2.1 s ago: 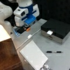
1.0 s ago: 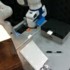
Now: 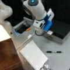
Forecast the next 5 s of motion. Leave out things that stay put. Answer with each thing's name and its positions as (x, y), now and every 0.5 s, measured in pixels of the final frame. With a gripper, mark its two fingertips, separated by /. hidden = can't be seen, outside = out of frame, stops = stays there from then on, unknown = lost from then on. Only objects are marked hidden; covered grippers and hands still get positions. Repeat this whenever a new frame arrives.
gripper: (45, 31)/(50, 24) (47, 32)/(52, 25) (48, 35)/(53, 27) (49, 34)/(53, 27) (48, 36)/(51, 28) (48, 37)/(51, 29) (50, 37)/(53, 29) (51, 36)/(53, 28) (51, 35)/(53, 28) (52, 33)/(52, 30) (52, 32)/(52, 31)

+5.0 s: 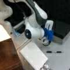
black jewelry box lid: (57, 26) (57, 25) (57, 23) (58, 20) (59, 18) (60, 17) (61, 15) (62, 15) (63, 14) (64, 13) (64, 13)
gripper: (52, 32)/(52, 31) (52, 29)/(52, 28) (53, 25)/(53, 24) (55, 19)/(55, 18) (57, 14)/(57, 14) (57, 11)/(58, 11) (58, 8)/(59, 8) (59, 6)/(60, 5) (59, 8)/(61, 3) (60, 9)/outside (62, 8)/outside

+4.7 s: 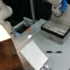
gripper: (61, 9)/outside (61, 7)/outside (53, 6)/outside (45, 8)/(48, 1) (37, 12)/(41, 7) (33, 16)/(37, 11) (28, 20)/(34, 15) (25, 23)/(31, 19) (24, 24)/(31, 20) (24, 26)/(30, 23) (27, 26)/(29, 25)

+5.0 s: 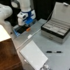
gripper: (27, 26)/(29, 25) (29, 26)/(29, 26) (30, 28)/(30, 28) (30, 29)/(30, 29) (30, 32)/(30, 32) (30, 33)/(30, 33) (30, 33)/(30, 33) (31, 34)/(31, 34) (32, 35)/(32, 35) (32, 35)/(32, 35) (32, 34)/(32, 34)

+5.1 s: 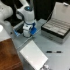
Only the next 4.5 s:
gripper: (31, 34)/(31, 34) (31, 31)/(31, 31) (29, 29)/(29, 29) (27, 28)/(29, 27) (24, 29)/(29, 25) (24, 29)/(29, 25) (25, 30)/(31, 25) (29, 27)/(35, 22) (31, 27)/(37, 22) (34, 28)/(40, 23)

